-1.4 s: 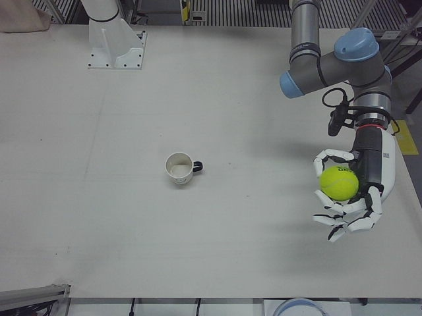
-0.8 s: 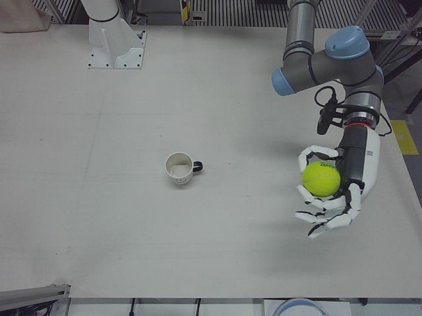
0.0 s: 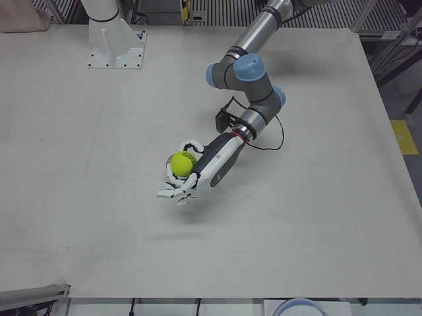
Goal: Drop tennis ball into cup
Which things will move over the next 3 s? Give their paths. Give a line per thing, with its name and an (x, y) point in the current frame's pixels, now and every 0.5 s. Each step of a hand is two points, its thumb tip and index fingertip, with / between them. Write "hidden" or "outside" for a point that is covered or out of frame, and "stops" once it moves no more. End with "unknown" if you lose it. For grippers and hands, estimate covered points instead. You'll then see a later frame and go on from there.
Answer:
yellow tennis ball: (183, 164) (175, 160) (167, 157) (175, 163) (181, 168) stops
white robot hand: (181, 151)/(168, 165) (171, 149)/(161, 161) (161, 147)/(153, 158) (161, 143)/(154, 179) (183, 146)/(178, 199) (244, 163)/(246, 216) (301, 180)/(309, 231)

